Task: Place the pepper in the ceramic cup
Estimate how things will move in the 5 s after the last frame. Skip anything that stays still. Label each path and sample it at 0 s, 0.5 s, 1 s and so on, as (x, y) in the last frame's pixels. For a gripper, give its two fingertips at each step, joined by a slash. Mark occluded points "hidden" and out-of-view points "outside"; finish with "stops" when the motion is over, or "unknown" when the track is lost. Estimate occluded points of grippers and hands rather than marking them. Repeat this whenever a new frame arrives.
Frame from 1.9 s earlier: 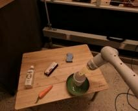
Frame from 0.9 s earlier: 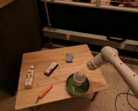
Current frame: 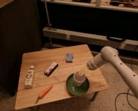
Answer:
orange pepper: (45, 93) (45, 93) (45, 93) (45, 93) (45, 93) (45, 93) (45, 93) (45, 93) (44, 93) (42, 94) (42, 94)
robot's right gripper: (85, 69)/(78, 75) (74, 65)/(70, 78) (71, 64)/(68, 79) (56, 68)/(59, 84) (48, 76)/(53, 94) (43, 76)/(48, 93) (43, 82)/(49, 97) (42, 86)/(47, 101) (39, 89)/(45, 103) (39, 94)/(40, 99) (38, 95)/(41, 100)

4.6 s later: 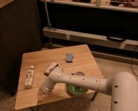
orange pepper: (42, 94) (42, 94) (45, 94) (45, 95) (45, 95) (45, 94) (45, 90) (46, 82) (53, 70) (66, 54) (77, 42)
robot's right gripper: (39, 95)/(40, 99) (38, 95)/(42, 102) (40, 90)/(46, 104) (40, 90)/(47, 104) (40, 92)/(45, 104) (43, 98)/(44, 100) (43, 94)/(43, 95) (43, 84)/(43, 85) (53, 70)/(54, 71) (67, 53)/(67, 54) (75, 44)/(75, 45)

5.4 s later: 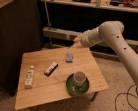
orange pepper: (78, 42) (77, 42) (77, 42) (78, 44) (80, 48) (78, 53) (75, 60) (76, 65) (75, 68) (75, 70) (77, 71)
robot's right gripper: (75, 44)/(75, 45) (75, 44)/(75, 45) (75, 44)/(75, 45) (76, 44)/(76, 45) (77, 45)/(76, 46) (76, 52)/(76, 53) (73, 60)/(73, 61) (74, 64)/(73, 65) (72, 66)/(71, 67) (72, 70)/(72, 71) (74, 70)/(74, 73)

